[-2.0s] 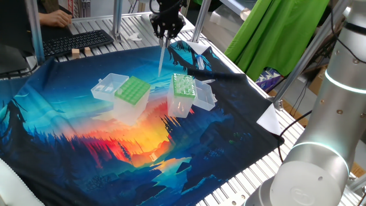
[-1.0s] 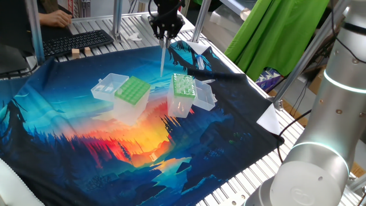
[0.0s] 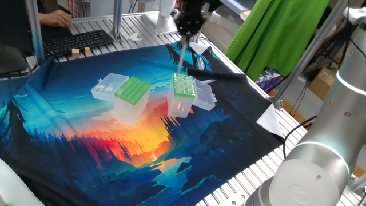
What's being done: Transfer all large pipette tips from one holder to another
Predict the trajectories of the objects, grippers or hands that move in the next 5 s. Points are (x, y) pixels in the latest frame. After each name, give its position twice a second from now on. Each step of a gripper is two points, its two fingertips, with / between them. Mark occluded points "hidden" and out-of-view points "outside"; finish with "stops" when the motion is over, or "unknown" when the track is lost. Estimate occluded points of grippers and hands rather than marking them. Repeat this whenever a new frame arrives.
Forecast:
clear large pipette tip: (182, 54) (188, 56) (192, 57) (193, 61) (193, 61) (193, 61) (194, 61) (194, 62) (192, 66) (191, 70) (185, 85)
gripper: (183, 44)/(185, 44) (192, 44)/(194, 44) (194, 46)/(197, 46) (196, 49)/(198, 49) (196, 49)/(198, 48) (197, 49)/(199, 49) (197, 49)/(199, 49) (197, 52)/(199, 52) (195, 54)/(197, 54) stops

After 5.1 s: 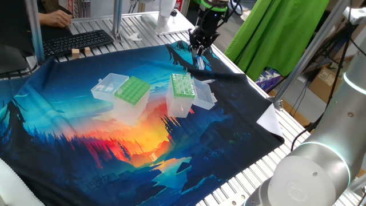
gripper: (193, 56)/(197, 55) (189, 56)/(189, 56) (177, 58)/(177, 58) (165, 66)/(165, 66) (158, 70)/(158, 70) (157, 71)/(157, 71) (157, 71)/(157, 71) (157, 71)/(157, 71) (158, 71)/(158, 71) (156, 72)/(156, 72) (144, 77)/(150, 78)

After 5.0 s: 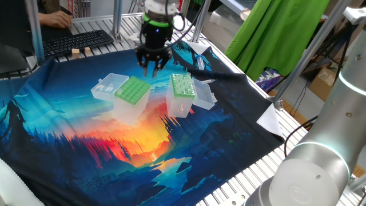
gripper: (146, 76)/(151, 77) (135, 80)/(141, 81) (125, 83)/(131, 84) (118, 85)/(124, 86) (115, 85)/(121, 86) (112, 86)/(123, 88) (111, 88)/(122, 90) (112, 89)/(123, 91) (114, 91)/(123, 93) stops

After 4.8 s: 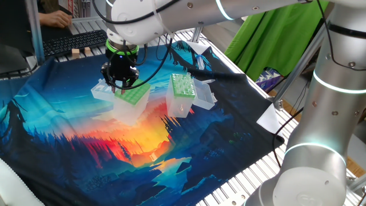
clear large pipette tip: (119, 102) (119, 102) (119, 102) (119, 101) (120, 98) (122, 90) (126, 78) (130, 68) (136, 59) (142, 57) (150, 58)
gripper: (116, 91)/(121, 92) (116, 91)/(121, 92) (117, 91)/(122, 92) (118, 91)/(121, 92) (118, 88)/(121, 89) (120, 79)/(123, 80) (124, 68)/(128, 68) (129, 58)/(132, 59) (134, 52)/(137, 52) (142, 49)/(145, 50) (149, 49)/(152, 49)

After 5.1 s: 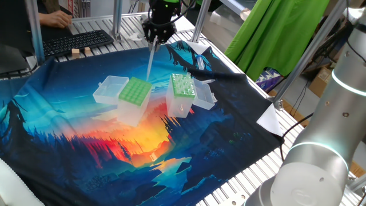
clear large pipette tip: (152, 58) (154, 59) (156, 60) (156, 60) (156, 60) (157, 57) (167, 51) (172, 51) (177, 53) (178, 56) (179, 58)
gripper: (150, 49)/(153, 50) (155, 48)/(158, 49) (156, 49)/(158, 49) (156, 48)/(158, 48) (156, 49)/(159, 49) (158, 45)/(160, 45) (166, 41)/(169, 41) (175, 40)/(177, 39) (179, 41)/(181, 41) (180, 45)/(182, 45) (181, 45)/(183, 45)

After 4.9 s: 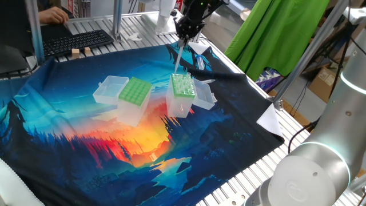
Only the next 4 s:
clear large pipette tip: (179, 57) (180, 59) (180, 61) (179, 63) (177, 66) (176, 68) (175, 75) (173, 81) (172, 85)
gripper: (180, 45)/(183, 45) (181, 46)/(183, 46) (182, 48)/(184, 48) (180, 50)/(183, 49) (179, 53)/(181, 53) (178, 57)/(180, 56) (177, 57)/(180, 57) (177, 58)/(180, 57) (176, 63)/(176, 63)

